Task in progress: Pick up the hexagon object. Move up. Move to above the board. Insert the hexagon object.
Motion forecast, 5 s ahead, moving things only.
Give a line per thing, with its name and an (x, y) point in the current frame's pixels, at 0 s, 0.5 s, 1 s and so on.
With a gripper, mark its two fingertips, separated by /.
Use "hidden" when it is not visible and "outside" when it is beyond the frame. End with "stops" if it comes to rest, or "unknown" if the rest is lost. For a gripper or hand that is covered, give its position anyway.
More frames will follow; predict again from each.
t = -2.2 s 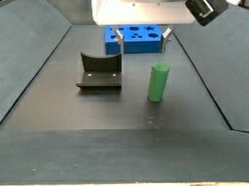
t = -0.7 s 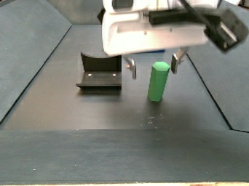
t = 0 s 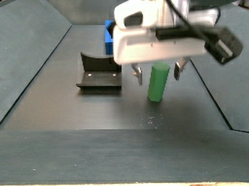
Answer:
green hexagonal peg: (158, 82) (156, 82) (153, 80) (151, 79) (149, 72) (147, 60) (146, 51) (145, 44) (144, 38) (144, 32) (144, 26)
gripper: (144, 84)/(175, 80) (149, 81)/(163, 80) (145, 81)/(159, 80) (143, 79)/(157, 78) (141, 71)/(155, 70) (140, 59)/(154, 57) (138, 50)/(153, 49) (137, 43)/(152, 43) (136, 38)/(152, 38) (136, 33)/(152, 32) (136, 26)/(152, 25)

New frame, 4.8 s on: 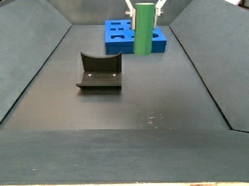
green hexagonal peg: (144, 29) (144, 23) (145, 15) (146, 5) (145, 1) hidden hidden hidden hidden hidden hidden
gripper: (136, 29)/(152, 28) (136, 22)/(152, 21) (136, 14)/(153, 13) (136, 2)/(154, 1) outside outside outside outside outside outside outside

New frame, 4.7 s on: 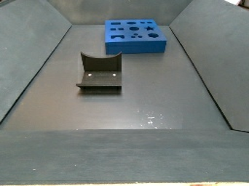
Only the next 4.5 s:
green hexagonal peg: hidden hidden (148, 9) (151, 16) (155, 22) (155, 24) (155, 27) (156, 32) (158, 34) (157, 36)
gripper: outside outside (143, 10)/(153, 9) (144, 21)/(153, 20) (150, 22)/(160, 21) (150, 22)/(160, 21) (150, 28)/(160, 27) (150, 32)/(159, 31) (155, 35)/(164, 34) (152, 37)/(162, 36)

